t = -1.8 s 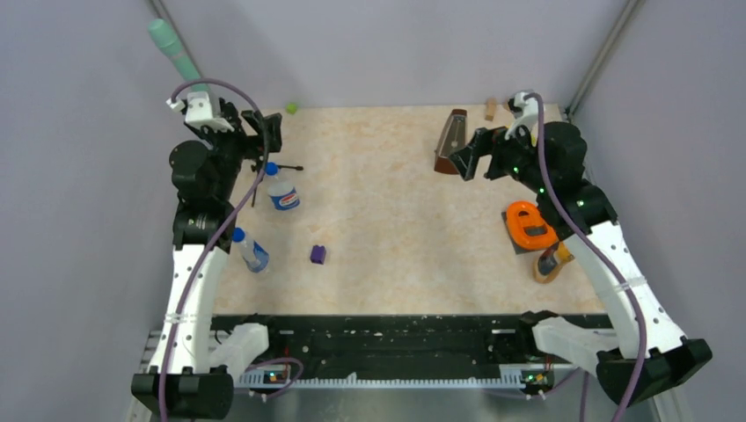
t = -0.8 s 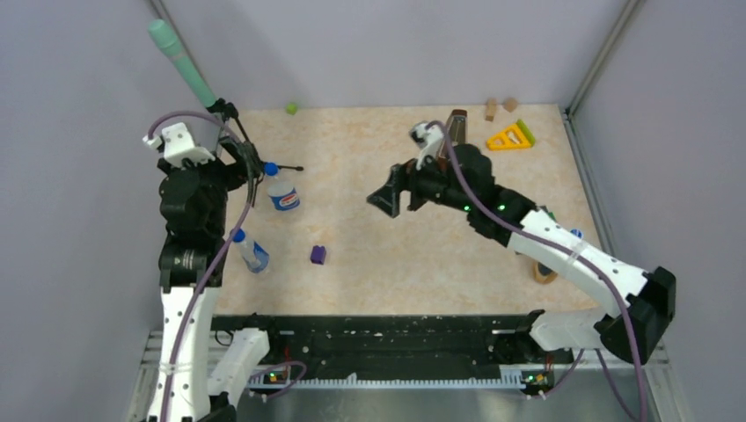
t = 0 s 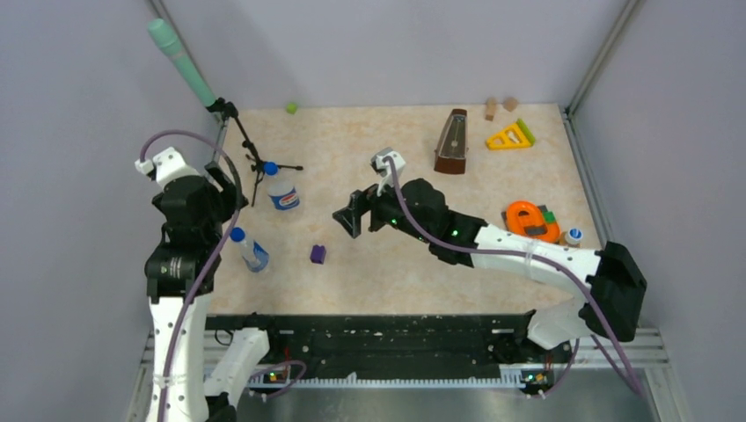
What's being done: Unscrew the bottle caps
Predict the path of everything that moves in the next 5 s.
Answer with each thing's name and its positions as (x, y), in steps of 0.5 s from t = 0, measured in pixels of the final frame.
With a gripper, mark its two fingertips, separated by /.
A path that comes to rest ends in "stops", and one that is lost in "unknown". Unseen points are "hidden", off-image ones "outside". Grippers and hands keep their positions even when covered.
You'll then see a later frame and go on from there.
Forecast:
clear plastic bottle with blue label and blue cap: (252, 252) (252, 252) (252, 252) (252, 252) (256, 251) (260, 248) (311, 231) (350, 259) (359, 267) (362, 270) (369, 248)
robot's left gripper: (199, 207)/(231, 187) (222, 236)/(248, 220) (230, 241)/(252, 230) (228, 241)/(251, 230) (231, 235)/(245, 229) (235, 232)/(248, 227) (283, 204)/(294, 205) (323, 218)/(330, 222) (343, 224)/(349, 230) (337, 215)/(353, 228) (306, 191)/(336, 202)
robot's right gripper: (334, 213)/(360, 196) (350, 199)/(376, 184) (349, 202)/(375, 186) (349, 202)/(375, 186) (349, 203)/(374, 187) (347, 205)/(373, 189) (348, 232)/(367, 212) (345, 248)/(353, 223) (344, 252)/(346, 243) (345, 250)/(347, 241) (356, 239)/(362, 233)

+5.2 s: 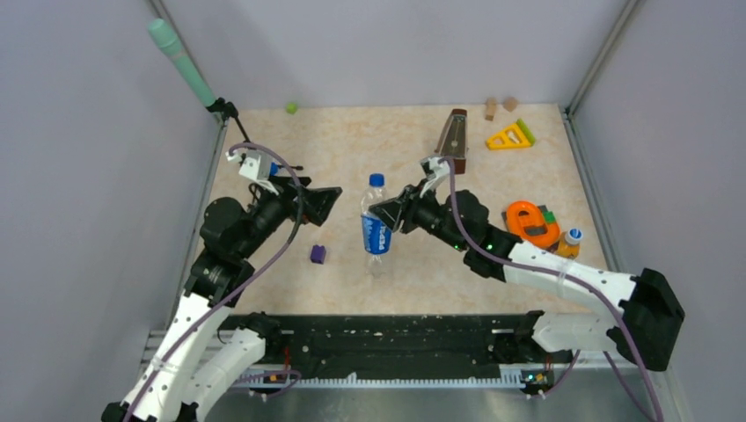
clear plastic bottle with blue label and blue cap: (375, 227) (401, 227) (404, 228) (396, 228) (390, 224) (375, 243) (368, 249) stops
robot's left gripper: (311, 177)/(340, 187) (344, 199)/(361, 215) (381, 214)/(388, 236) (401, 224)/(403, 239) (399, 230)/(400, 233) (378, 238)/(382, 243) (379, 244)/(382, 252) (376, 240)/(380, 247) (376, 225)/(392, 255) (379, 234)/(391, 254) (370, 222)/(393, 252)
robot's right gripper: (372, 206)/(380, 202) (409, 211)/(417, 210) (408, 208)/(415, 204) (397, 209)/(403, 204) (394, 209)/(402, 203) (412, 202)/(429, 197) (407, 220)/(419, 215) (409, 227)/(413, 225) (404, 232)/(408, 228) stops

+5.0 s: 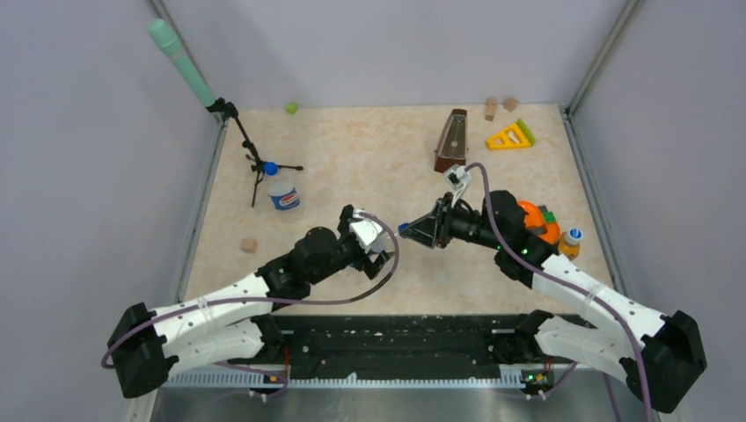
clear plastic bottle with blue label and blue cap: (365, 253) (365, 253) (366, 253) (365, 254) (364, 254) (366, 261) (364, 265) (357, 263) (349, 258) stops
robot's left gripper: (371, 222)/(394, 252) (374, 221)/(397, 250) (373, 219)/(397, 247) (372, 222)/(397, 249) (387, 241)/(390, 246) (388, 253)/(389, 257) (386, 260)/(388, 265) (374, 249)/(377, 254) (367, 239)/(370, 244) stops
robot's right gripper: (402, 230)/(405, 227) (402, 230)/(406, 227) (402, 230)/(406, 227) (404, 229)/(408, 225) (403, 231)/(407, 227) (405, 244)/(408, 240) (407, 262)/(413, 247) (406, 244)/(418, 232) (397, 225)/(410, 222) (412, 208)/(435, 216) (414, 205)/(434, 210)

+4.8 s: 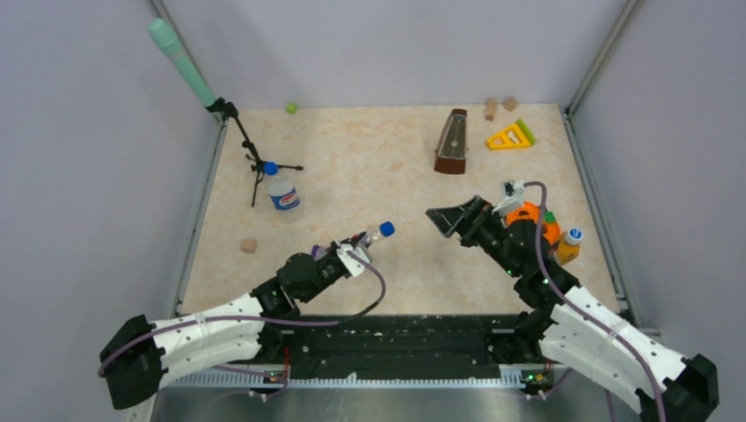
robot's left gripper: (368, 235)/(371, 239) (372, 240)/(375, 244) (375, 241)/(378, 246) (375, 242)/(378, 247) (377, 245)/(379, 249) stops
robot's right gripper: (427, 210)/(446, 217) (407, 216)/(419, 218) (394, 233)/(401, 233) (394, 235)/(398, 234) stops

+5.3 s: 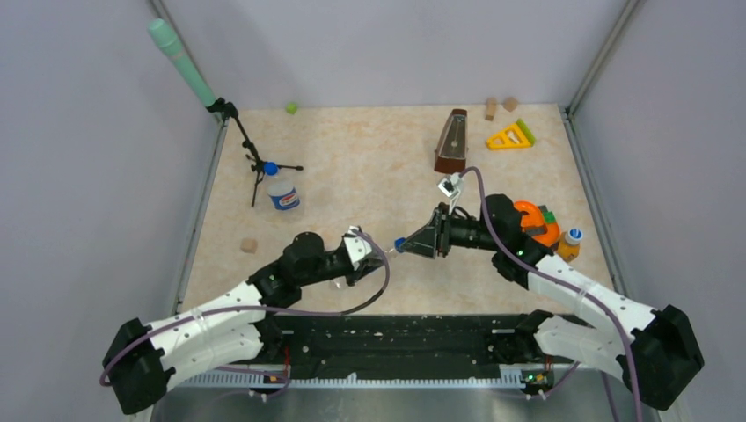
robot's left gripper: (383, 255)/(385, 260) (385, 266)/(386, 271) (385, 270)/(386, 275) (380, 249)/(382, 254) (377, 247)/(379, 252) (375, 247)/(378, 252) (375, 248)/(377, 253) (381, 260)/(383, 265) (383, 269)/(384, 274) (380, 250)/(382, 255) (382, 250)/(384, 255)
robot's right gripper: (399, 246)/(402, 243) (401, 256)/(403, 251) (404, 262)/(405, 256) (399, 245)/(408, 236) (393, 240)/(400, 237) (391, 240)/(396, 238) (391, 241)/(395, 239) (397, 251)/(399, 247) (401, 261)/(403, 254) (399, 248)/(406, 239) (397, 240)/(403, 237)

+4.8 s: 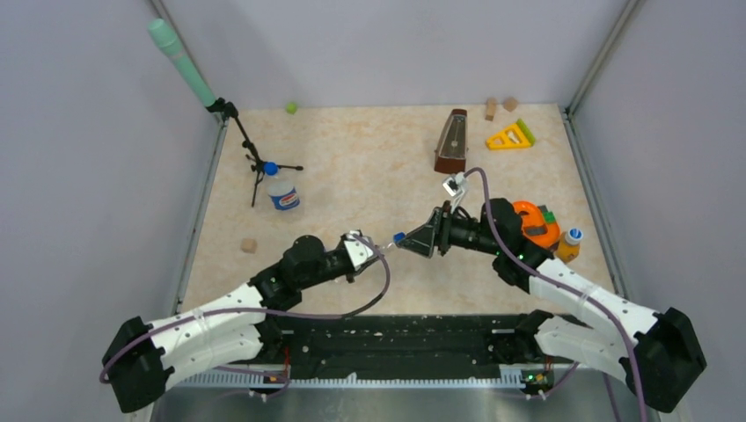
clear plastic bottle with blue label and blue cap: (360, 261) (356, 261) (357, 263) (362, 271) (366, 280) (368, 277) (367, 269) (364, 267) (361, 264) (362, 271) (365, 281)
robot's left gripper: (380, 249)/(383, 254) (376, 246)/(379, 251) (376, 247)/(379, 252) (382, 260)/(384, 265) (387, 280)/(387, 284) (390, 266)/(390, 271) (382, 249)/(385, 254) (381, 248)/(383, 253) (379, 249)/(381, 254) (385, 268)/(387, 273) (386, 273)/(387, 278)
robot's right gripper: (398, 242)/(406, 236) (395, 240)/(401, 237) (396, 241)/(400, 239) (402, 252)/(405, 247) (407, 269)/(408, 261) (407, 261)/(412, 249) (405, 248)/(413, 239) (401, 240)/(405, 236) (398, 240)/(401, 236) (400, 256)/(402, 250) (403, 263)/(403, 256)

